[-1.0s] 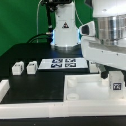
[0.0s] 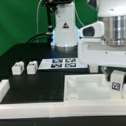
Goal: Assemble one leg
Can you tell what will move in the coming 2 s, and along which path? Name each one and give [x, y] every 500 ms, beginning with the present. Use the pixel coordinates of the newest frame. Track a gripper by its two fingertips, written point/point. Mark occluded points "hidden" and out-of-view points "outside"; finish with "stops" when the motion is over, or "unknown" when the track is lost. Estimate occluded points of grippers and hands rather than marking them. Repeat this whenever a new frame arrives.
robot gripper: [108, 81]/[125, 83] [111, 81]/[121, 86] [114, 80]/[117, 86] [115, 79]/[116, 87] [115, 79]/[117, 90]

